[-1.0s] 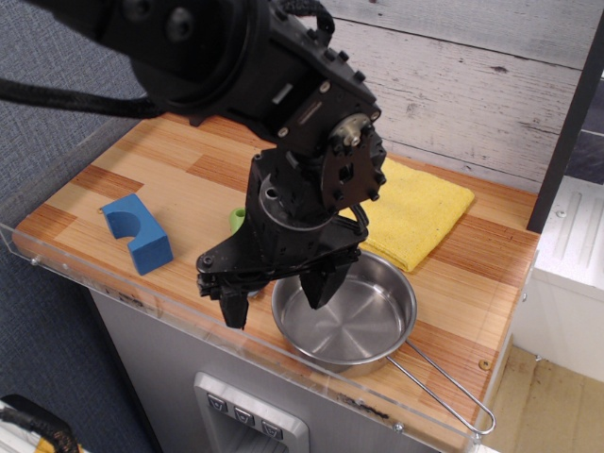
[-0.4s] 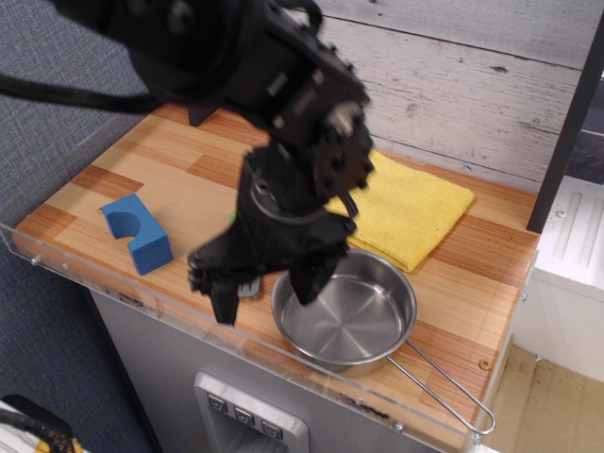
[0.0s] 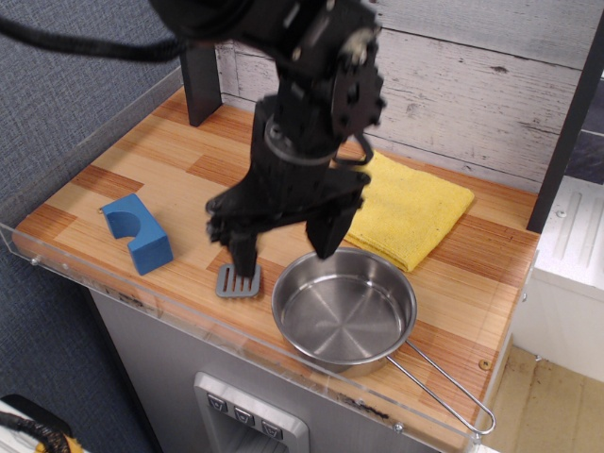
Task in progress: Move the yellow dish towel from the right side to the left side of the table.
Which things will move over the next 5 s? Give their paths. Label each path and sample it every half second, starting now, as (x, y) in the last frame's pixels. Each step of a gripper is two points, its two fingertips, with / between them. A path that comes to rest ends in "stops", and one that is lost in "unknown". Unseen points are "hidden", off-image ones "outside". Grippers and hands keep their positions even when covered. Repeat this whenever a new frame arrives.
yellow dish towel: (391, 209) (391, 209) (391, 209) (391, 209) (391, 210) (391, 210) (364, 195) (337, 177) (300, 154) (248, 156) (240, 159)
black robot gripper: (245, 277)/(325, 258) (297, 250)/(375, 231) (336, 243)/(410, 227) (360, 225)/(425, 209) (366, 227)/(426, 215) (366, 227)/(425, 215) (342, 215)/(398, 200) (318, 194)/(370, 179) (284, 171)/(333, 154) (232, 175)/(281, 155) (224, 177)/(273, 158)

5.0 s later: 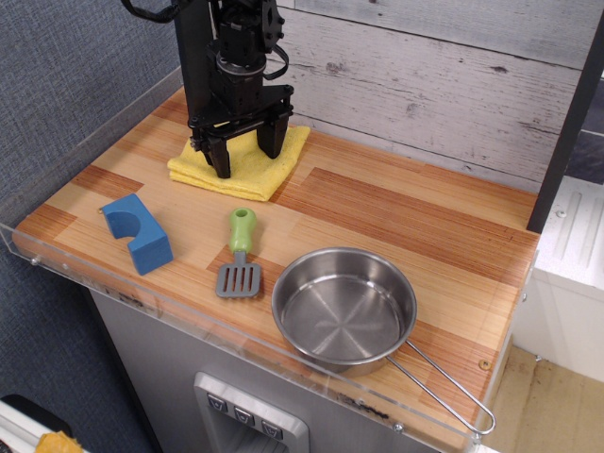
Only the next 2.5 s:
black robot gripper: (224, 177)/(273, 158) (229, 175)/(280, 155) (238, 170)/(292, 150) (239, 128)/(296, 104) (241, 99)/(302, 72) (241, 96)/(303, 68)

